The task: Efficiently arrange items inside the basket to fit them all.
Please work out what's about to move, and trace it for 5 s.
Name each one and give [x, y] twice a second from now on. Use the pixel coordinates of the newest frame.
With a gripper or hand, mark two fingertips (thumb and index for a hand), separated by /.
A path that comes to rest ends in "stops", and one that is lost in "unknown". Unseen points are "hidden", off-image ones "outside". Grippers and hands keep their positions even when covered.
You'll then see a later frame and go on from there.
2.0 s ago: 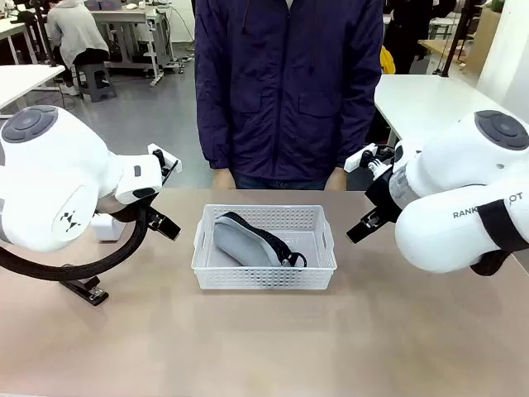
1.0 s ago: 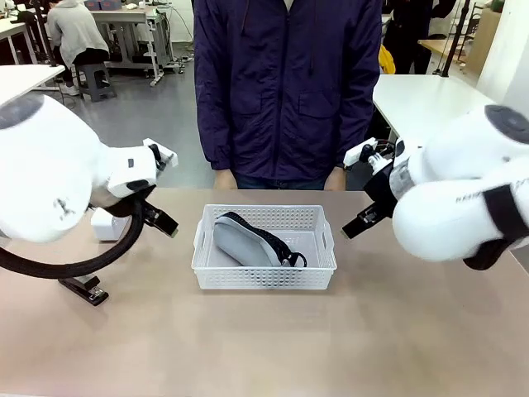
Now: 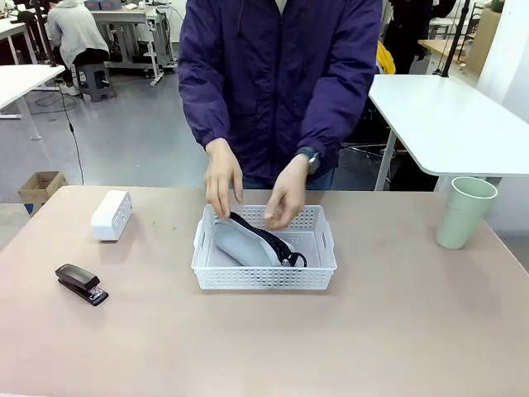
gray pencil case with black zipper: [254, 243] [263, 233] [293, 237] [299, 240] stops
hand on the left: [241, 201]/[227, 217] [248, 201]/[244, 213] [288, 199]/[280, 217] [286, 181]/[281, 192] [241, 186]/[236, 196] [222, 193]/[217, 203] [212, 199]/[206, 209] [208, 201]/[202, 211] [219, 195]/[213, 206] [234, 194]/[228, 206] [241, 194]/[234, 206]
hand on the right: [268, 217]/[272, 228] [265, 212]/[281, 216] [291, 228]/[307, 235] [303, 196]/[310, 209] [316, 190]/[321, 202] [314, 192]/[320, 204] [309, 194]/[315, 205] [304, 192]/[310, 203] [311, 192]/[317, 203] [328, 195]/[333, 206] [335, 196]/[340, 207]
robot's left gripper: outside outside outside outside outside outside [45, 185]/[28, 182] [63, 203]/[33, 186] [66, 207]/[30, 193] [116, 187]/[75, 186] [125, 177]/[85, 177]

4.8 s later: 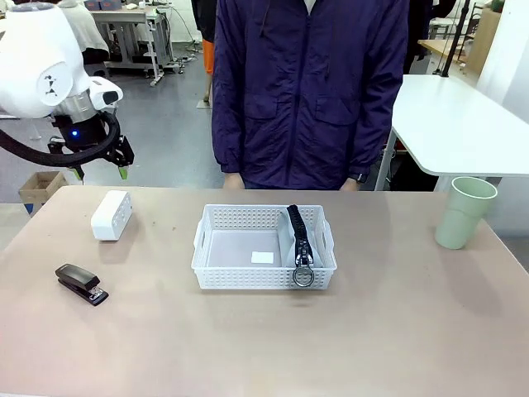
white power strip: [112, 215] [112, 215] [112, 215] [112, 215] [112, 215] [111, 215] [107, 213] [93, 210] [71, 206] [48, 202] [113, 205]
hand on the left: [244, 194]/[237, 206] [236, 194]/[229, 205] stops
hand on the right: [339, 197]/[344, 208] [329, 195]/[335, 206] [321, 193]/[327, 204] stops
robot's left gripper: [123, 178]/[83, 178] [126, 177]/[86, 178] [128, 194]/[91, 195] [130, 218]/[94, 217] [132, 222]/[97, 222] [122, 223]/[110, 223] [125, 222]/[105, 222] [97, 190]/[75, 189] [59, 209]/[34, 206] [62, 207]/[37, 204] [116, 204]/[93, 198]

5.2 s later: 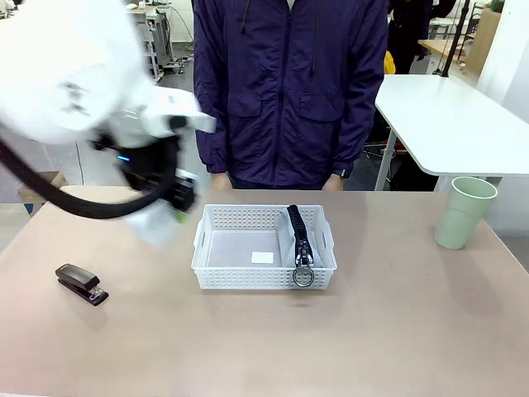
white power strip: [162, 208] [242, 234] [246, 224] [252, 227] [250, 236] [247, 242] [246, 243] [246, 243] [246, 243] [246, 245] [246, 252]
hand on the left: [232, 194]/[226, 204] [232, 194]/[226, 204] [232, 194]/[226, 204] [233, 194]/[227, 204] [234, 194]/[228, 204] [235, 194]/[229, 204] [237, 186]/[233, 197] [241, 176]/[238, 188] [244, 167]/[244, 180] [239, 204]/[238, 221] [240, 235]/[238, 249]
hand on the right: [322, 194]/[328, 205] [322, 194]/[328, 205] [322, 194]/[328, 205] [323, 194]/[329, 205] [323, 194]/[329, 205] [323, 193]/[328, 204] [317, 183]/[322, 195] [310, 172]/[313, 183] [303, 160]/[305, 172] [265, 195]/[263, 211] [249, 234]/[249, 248]
robot's left gripper: [180, 218]/[159, 209] [255, 245]/[242, 231] [254, 230]/[242, 217] [262, 238]/[250, 225] [260, 250]/[249, 239] [259, 256]/[242, 239] [261, 250]/[241, 232] [252, 219]/[233, 203] [138, 141]/[135, 155] outside/[9, 188] [7, 137]/[26, 171]

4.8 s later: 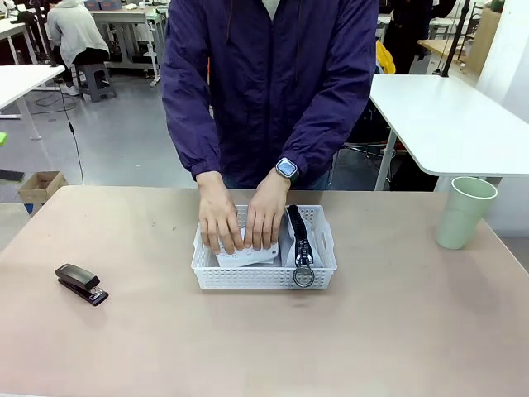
white power strip: [246, 247] [245, 258] [244, 265] stops
hand on the left: [241, 232]/[241, 249] [239, 240]/[233, 248] [237, 217]/[230, 220] [229, 169]/[226, 176] [207, 194]/[201, 205] [201, 196]/[195, 206] [206, 195]/[200, 205] [219, 194]/[213, 204] [230, 194]/[224, 204] [235, 194]/[229, 204] [236, 193]/[230, 203]
hand on the right: [249, 232]/[247, 247] [250, 236]/[251, 248] [261, 212]/[265, 222] [289, 170]/[295, 177] [307, 192]/[312, 203] [303, 192]/[309, 203] [304, 192]/[310, 203] [311, 192]/[317, 203] [320, 193]/[326, 204] stops
robot's left gripper: [3, 143]/[23, 177] [5, 142]/[23, 176] [5, 143]/[23, 177] [14, 158]/[25, 187] [61, 216]/[29, 223] [75, 241]/[36, 251] [66, 257]/[43, 251] [4, 300]/[29, 271] outside/[49, 253] outside/[38, 260] [38, 260]/[78, 229]

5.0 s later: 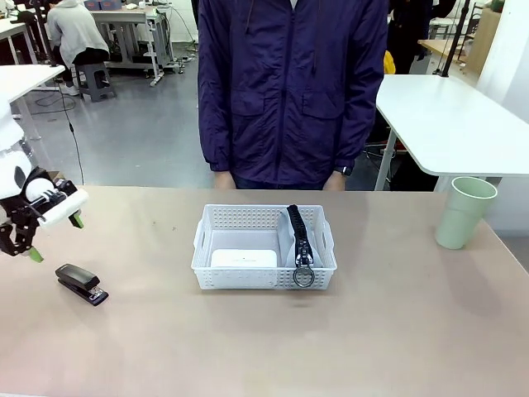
black stapler: [82, 285] [82, 285] [82, 285] [82, 285] [82, 284] [83, 281] [108, 270] [170, 243] [224, 221] [238, 218] [243, 222]
robot's left gripper: [38, 260]/[78, 229] [62, 291]/[101, 263] [67, 307]/[106, 282] [70, 301]/[98, 283] [79, 291]/[90, 284] [75, 291]/[90, 281] [71, 287]/[85, 276] [112, 248]/[126, 236] [227, 229]/[233, 219] [250, 215]/[254, 206] [242, 233]/[247, 225]

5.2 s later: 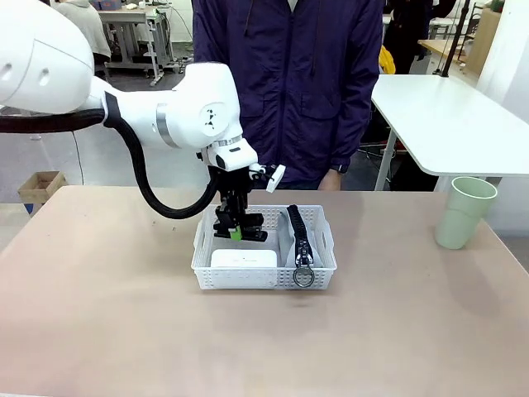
black stapler: [241, 228] [236, 239] [236, 242] [236, 242] [236, 242] [236, 242] [237, 244] [244, 251] stops
hand on the left: [236, 191]/[230, 202] [236, 191]/[230, 202] [237, 191]/[231, 202] [237, 191]/[231, 202] [239, 188]/[234, 198] [244, 186]/[241, 195] [233, 234]/[227, 245] [238, 238]/[240, 250] [231, 190]/[230, 202] [210, 194]/[204, 205] [207, 199]/[201, 209]
hand on the right: [317, 191]/[323, 203] [317, 191]/[323, 203] [316, 191]/[322, 203] [315, 191]/[321, 203] [307, 187]/[313, 198] [272, 186]/[277, 195] [242, 245]/[251, 249] [255, 246]/[262, 251] [267, 193]/[269, 203] [308, 194]/[314, 205] [302, 190]/[308, 202]
robot's left gripper: [238, 238]/[243, 230] [231, 251]/[239, 243] [226, 252]/[243, 236] [225, 248]/[245, 229] [215, 225]/[235, 201] [87, 213]/[110, 184] outside/[20, 198] outside/[17, 189] outside/[27, 191] stops

